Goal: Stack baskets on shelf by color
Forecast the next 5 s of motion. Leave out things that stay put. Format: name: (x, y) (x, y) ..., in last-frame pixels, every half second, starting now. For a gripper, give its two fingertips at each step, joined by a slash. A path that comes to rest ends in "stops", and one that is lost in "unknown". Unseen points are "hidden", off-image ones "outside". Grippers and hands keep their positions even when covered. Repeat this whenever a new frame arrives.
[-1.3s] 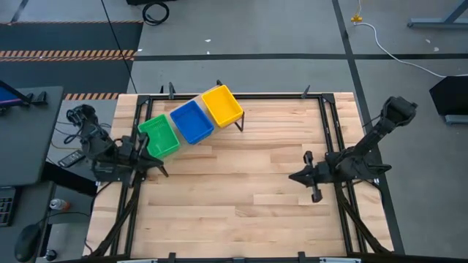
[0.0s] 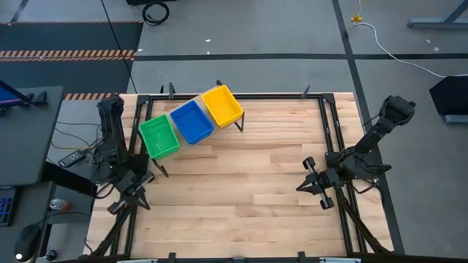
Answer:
robot's left gripper: (149, 210)/(149, 210) (156, 202)/(156, 202) (165, 191)/(165, 191) stops

